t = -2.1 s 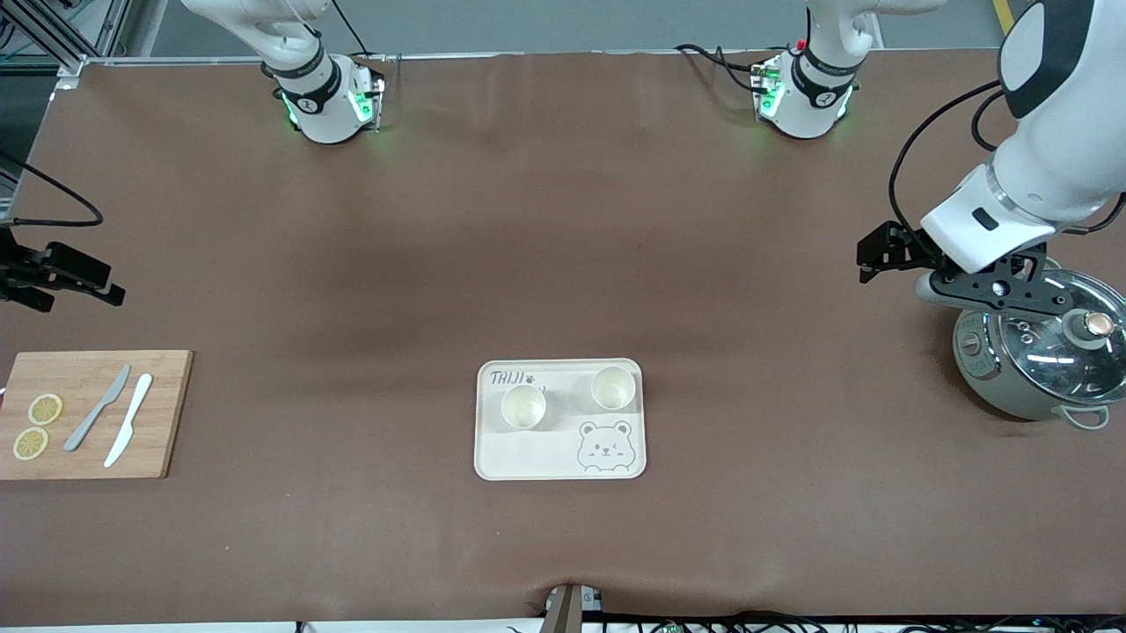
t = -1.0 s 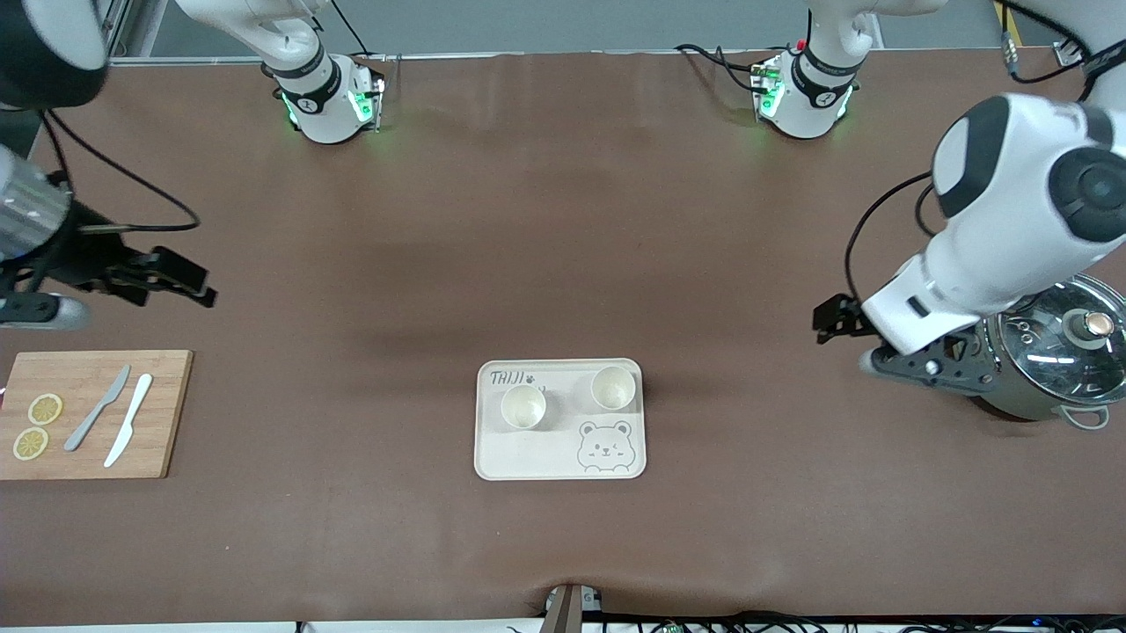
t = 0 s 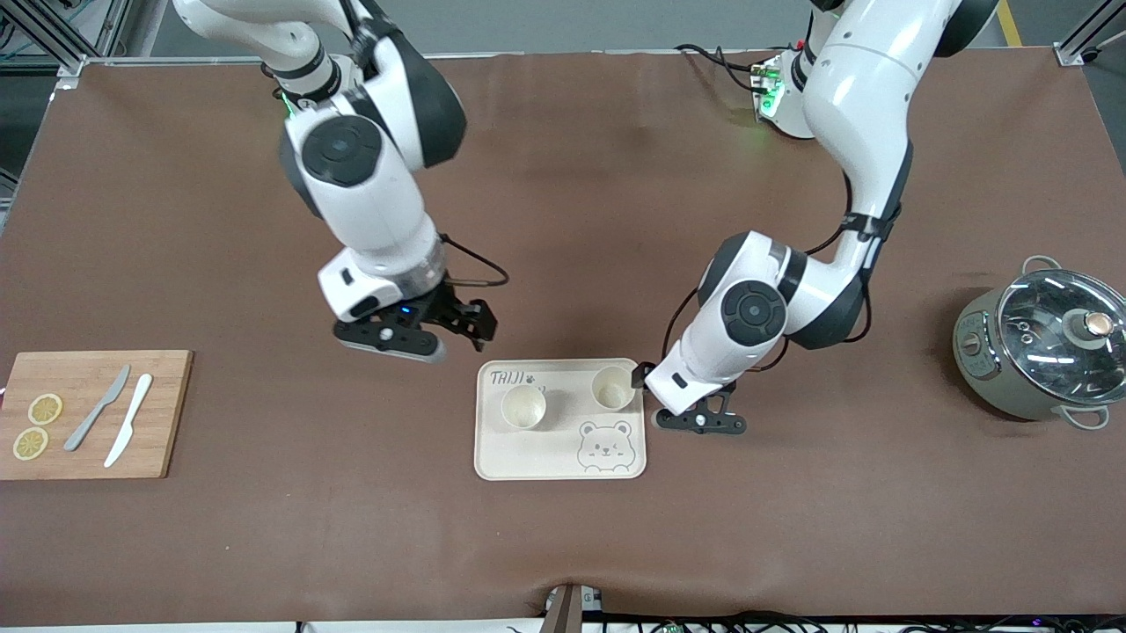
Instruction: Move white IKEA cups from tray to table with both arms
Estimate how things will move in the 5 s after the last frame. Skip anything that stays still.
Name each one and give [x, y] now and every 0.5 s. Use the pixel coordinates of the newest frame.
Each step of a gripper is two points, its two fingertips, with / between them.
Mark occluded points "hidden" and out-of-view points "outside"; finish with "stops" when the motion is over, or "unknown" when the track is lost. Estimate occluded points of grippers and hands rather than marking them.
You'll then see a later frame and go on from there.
white cup: [612, 389] [612, 389] [612, 389] [612, 389] [614, 392] [625, 395] [703, 374] [744, 353] [784, 333] stops
robot's left gripper: [645, 389]/[696, 394] [631, 393]/[681, 398] [619, 389]/[667, 393] [610, 398]/[655, 401] [624, 403]/[635, 404] [637, 402]/[639, 402] [719, 380]/[721, 380] [779, 352]/[781, 353] [804, 342]/[806, 343] [790, 347]/[792, 347] [778, 343]/[801, 351]
robot's right gripper: [422, 336]/[481, 346] [459, 376]/[513, 384] [475, 386]/[527, 391] [481, 394]/[530, 397] [485, 403]/[532, 405] [481, 407]/[529, 409] [478, 410]/[526, 413] [477, 422]/[505, 425] [486, 419]/[509, 421] [497, 413]/[521, 414] [512, 414]/[514, 414]

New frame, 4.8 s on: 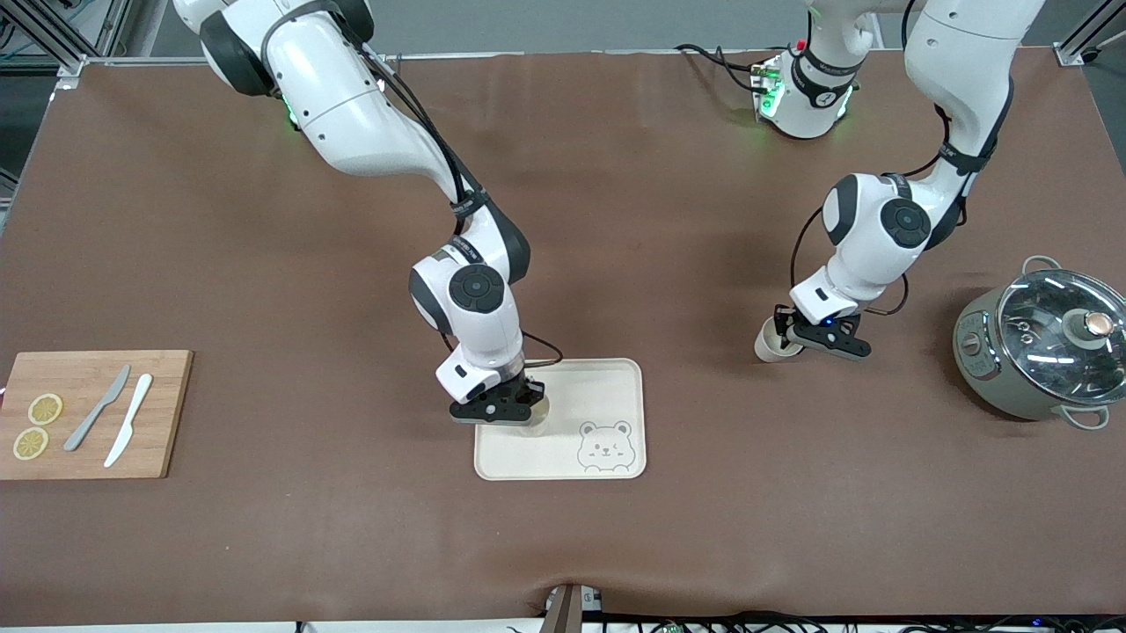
white cup: [530, 410] [534, 406] [440, 376] [312, 371] [235, 392] [254, 413] [273, 420] [292, 418] stops
robot's left gripper: [784, 346]/[795, 349] [774, 334]/[817, 349] [811, 323]/[864, 342] [844, 398]/[902, 406] [765, 434]/[820, 431] [791, 435]/[849, 428] [934, 299]/[1010, 300] [951, 232]/[1025, 239] [945, 246]/[1019, 255] stops
robot's right gripper: [507, 413]/[515, 413] [515, 411]/[517, 411] [458, 377]/[460, 377] [275, 377]/[277, 377] [215, 403]/[217, 402] [234, 423]/[236, 422] [259, 429]/[261, 429] [275, 427]/[277, 427] [279, 427]/[281, 427] [261, 436]/[290, 425] [223, 449]/[272, 432]

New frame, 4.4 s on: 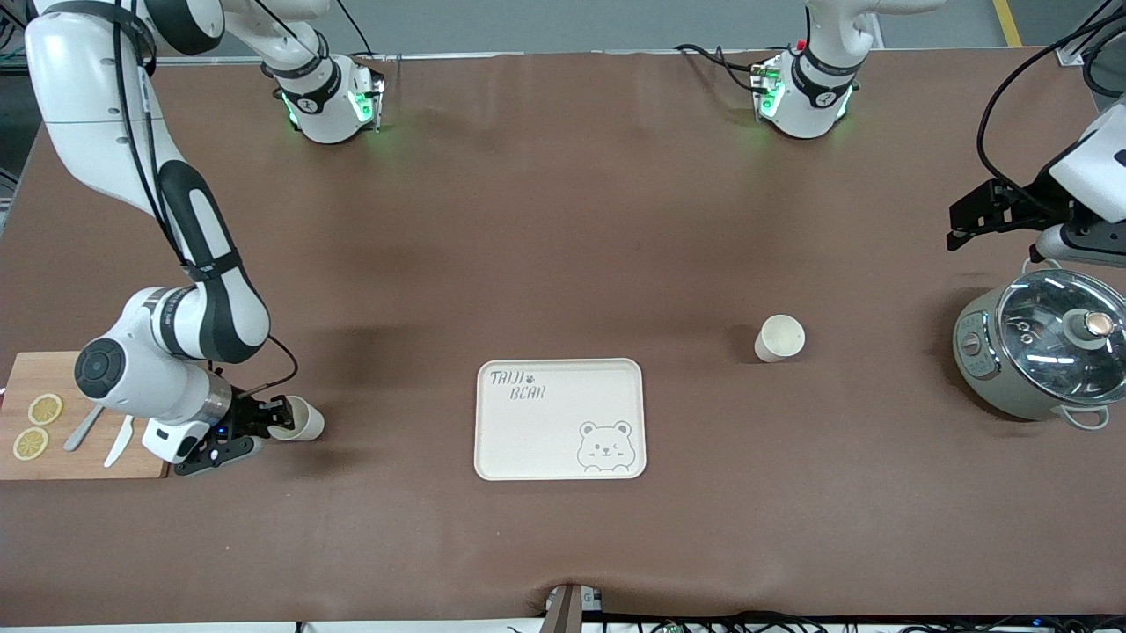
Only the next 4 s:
robot's right gripper: [267, 433]/[289, 425] [230, 450]/[279, 432] [180, 432]/[232, 412] [88, 367]/[149, 350] outside/[69, 247] [28, 235]/[96, 238] outside/[71, 240] outside/[70, 244] [3, 241]/[75, 247]

